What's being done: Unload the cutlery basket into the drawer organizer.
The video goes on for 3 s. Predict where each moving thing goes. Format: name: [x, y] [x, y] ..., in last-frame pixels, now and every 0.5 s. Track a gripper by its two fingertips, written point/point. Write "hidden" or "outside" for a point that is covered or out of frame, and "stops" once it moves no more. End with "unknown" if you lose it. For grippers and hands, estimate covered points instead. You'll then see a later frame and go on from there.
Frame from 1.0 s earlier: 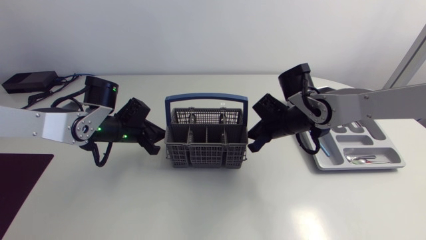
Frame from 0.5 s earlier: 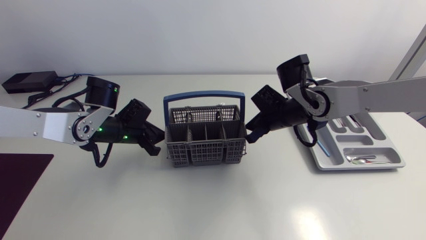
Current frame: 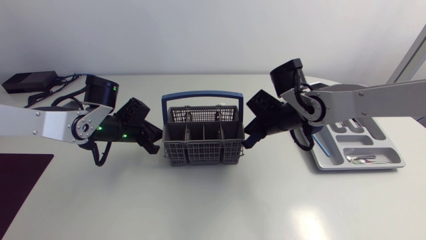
robot's left gripper: [164, 131]/[167, 135] [144, 117]/[150, 121] [112, 99]/[135, 116] [88, 101]/[118, 116] [74, 102]/[109, 118] [59, 119]/[98, 129] [56, 143]/[93, 147]
robot's right gripper: [244, 132]/[244, 132] [270, 125]/[271, 124] [308, 120]/[324, 111] [329, 126]/[363, 111] [347, 131]/[388, 118] [342, 141]/[384, 134] [334, 149]/[373, 148]

